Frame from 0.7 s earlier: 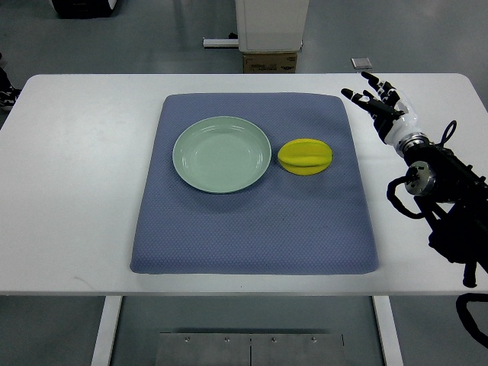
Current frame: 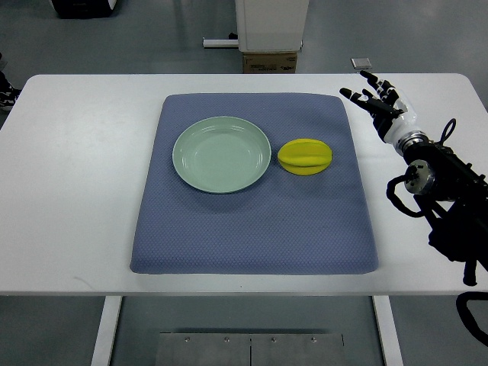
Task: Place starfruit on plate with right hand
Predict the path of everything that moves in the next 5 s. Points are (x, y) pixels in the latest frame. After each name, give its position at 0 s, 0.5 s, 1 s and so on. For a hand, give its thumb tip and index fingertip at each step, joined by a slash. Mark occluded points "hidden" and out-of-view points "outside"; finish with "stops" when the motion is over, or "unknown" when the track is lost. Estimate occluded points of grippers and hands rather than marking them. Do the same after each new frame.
yellow starfruit: (305, 156) (305, 156) (305, 156) (305, 156) (305, 156) (305, 156) (304, 157) (302, 158) (300, 158) (299, 155) (284, 124)
five-fingered robot hand: (341, 90)/(361, 72) (342, 83)/(363, 65) (339, 83)/(359, 64) (333, 88)/(350, 67) (318, 108)/(328, 79) (297, 139)/(301, 103) (288, 155)/(291, 118) (288, 159)/(290, 125) (287, 164)/(288, 132) (285, 156)/(287, 128) (270, 125)/(273, 95)

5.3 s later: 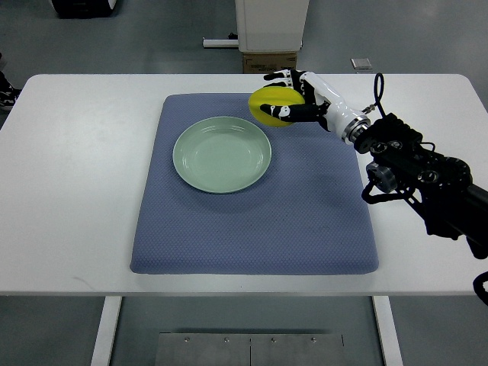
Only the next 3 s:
yellow starfruit: (276, 107) (235, 119) (222, 145) (224, 158) (233, 165) stops
five-fingered robot hand: (261, 108)/(265, 77) (220, 123)/(219, 91) (208, 153)/(201, 120) (208, 167)/(203, 136) (214, 178)/(205, 136) (214, 160)/(208, 117) (269, 118)/(279, 84)

